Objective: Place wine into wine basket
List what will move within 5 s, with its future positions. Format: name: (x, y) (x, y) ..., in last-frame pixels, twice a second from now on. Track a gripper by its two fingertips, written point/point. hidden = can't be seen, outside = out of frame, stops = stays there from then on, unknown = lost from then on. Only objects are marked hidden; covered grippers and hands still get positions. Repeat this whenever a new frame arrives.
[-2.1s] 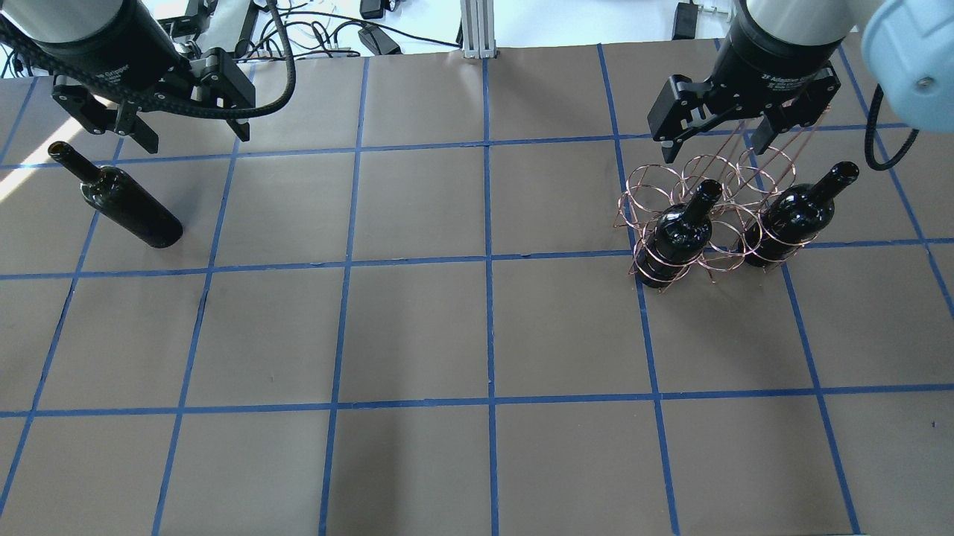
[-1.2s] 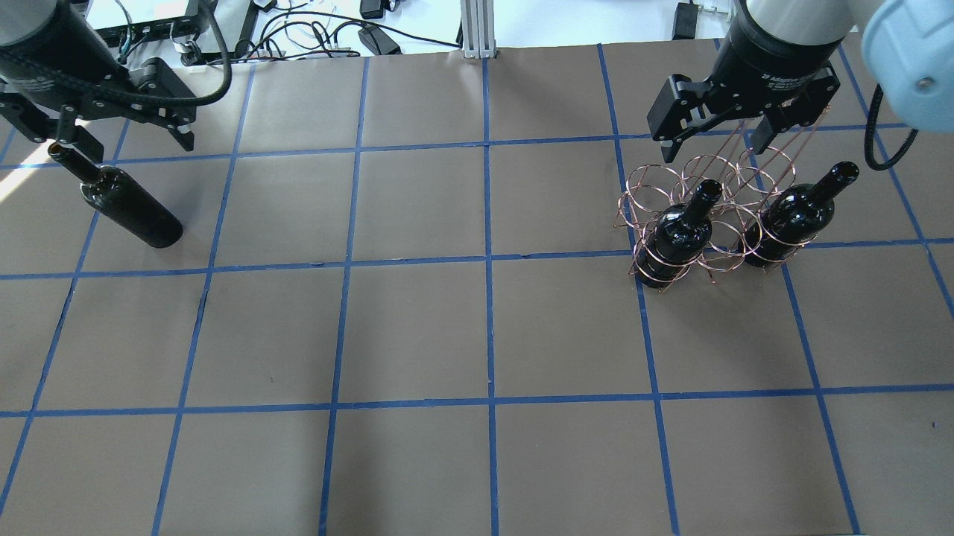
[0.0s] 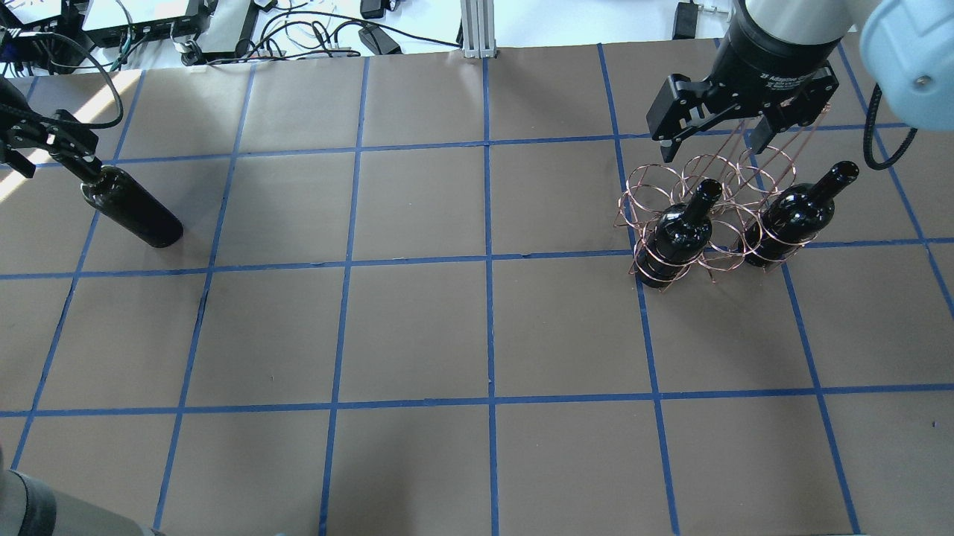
dark wine bottle: (125, 203) (125, 203) (125, 203) (123, 201) (125, 207) (156, 237) (245, 264) (356, 285) (420, 320) (421, 332) (417, 331)
robot's left gripper: (32, 171)/(94, 166) (42, 170)/(99, 167) (51, 167)/(101, 164) (65, 166)/(88, 164) (64, 168)/(85, 167) (88, 207)/(109, 204) (189, 225)/(213, 220) (331, 250)/(356, 243) (398, 294)/(423, 290) (392, 299)/(417, 296) (394, 299)/(418, 295)

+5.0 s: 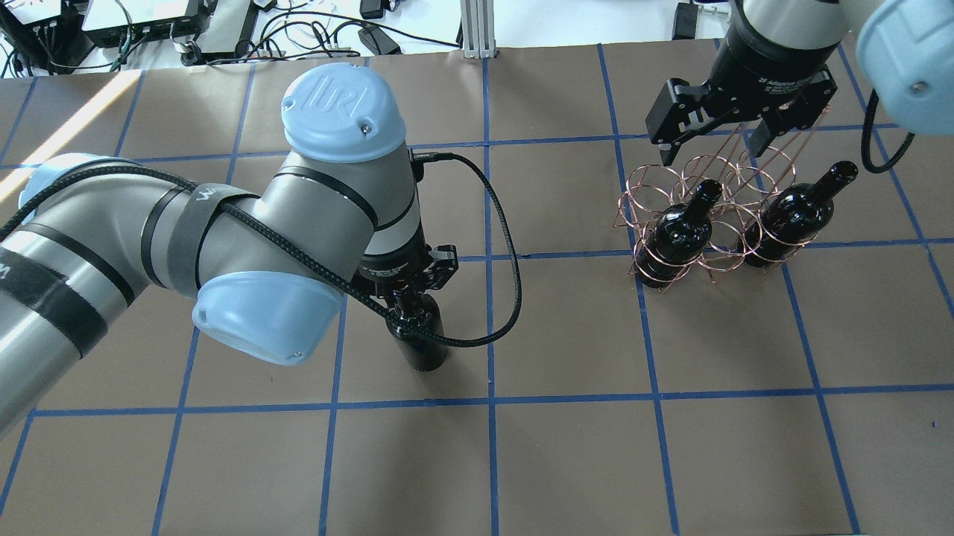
dark wine bottle: (417, 331) (417, 331) (417, 331) (417, 331) hidden hidden hidden hidden hidden hidden (578, 281)
robot's left gripper: (394, 299)/(418, 295) (368, 287)/(429, 279) (251, 206)/(337, 199) (177, 185)/(261, 181) (174, 187)/(257, 181) (147, 183)/(235, 180) (109, 166)/(202, 165) (90, 161)/(182, 151) (103, 160)/(193, 144) (104, 162)/(194, 146) (117, 167)/(206, 152)
robot's right gripper: (667, 158)/(750, 151) (667, 154)/(749, 147) (642, 161)/(725, 156) (494, 207)/(573, 211) (391, 277)/(466, 279) (377, 309)/(449, 310) (378, 308)/(447, 308) (387, 308)/(442, 307) (400, 310)/(424, 310) (417, 291)/(443, 291) (567, 238)/(596, 236)

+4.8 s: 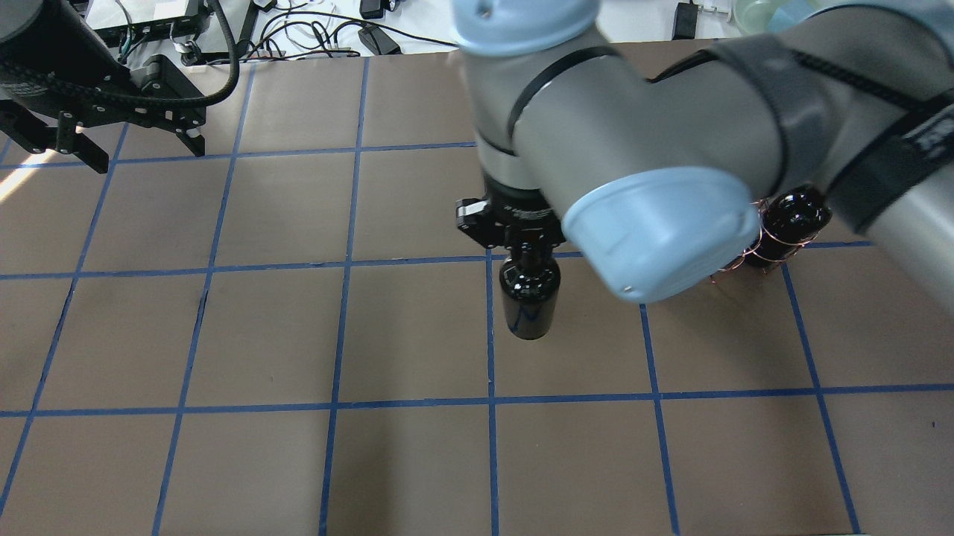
dark wine bottle: (529, 290) (689, 259) (765, 221) (777, 182) (762, 189) (756, 197) (746, 210) (738, 222) stops
robot's left gripper: (109, 165)/(198, 149) (155, 174)/(242, 163) (186, 185)/(273, 176) stops
robot's right gripper: (510, 258)/(538, 257) (701, 210)/(731, 205) (803, 178)/(833, 171) (804, 130)/(832, 123) (789, 137)/(815, 131) (778, 148)/(804, 143) (764, 169)/(788, 165) (751, 181)/(775, 176) (742, 165)/(808, 157) (755, 142)/(844, 135) (692, 151)/(786, 143)

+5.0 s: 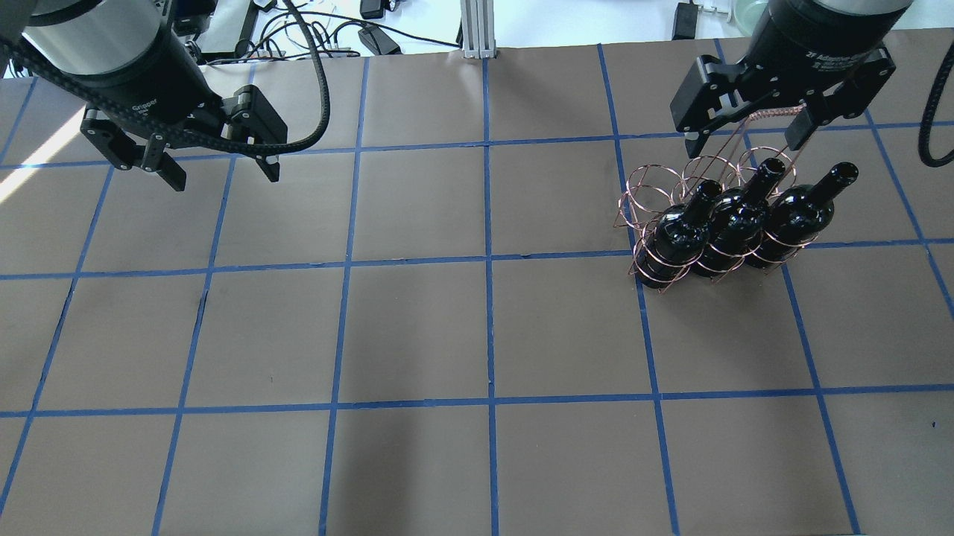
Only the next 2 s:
robot's right gripper: (693, 151)/(787, 144) (683, 157)/(773, 146) (686, 161)/(775, 149) (684, 163)/(774, 151) (681, 170)/(770, 159)

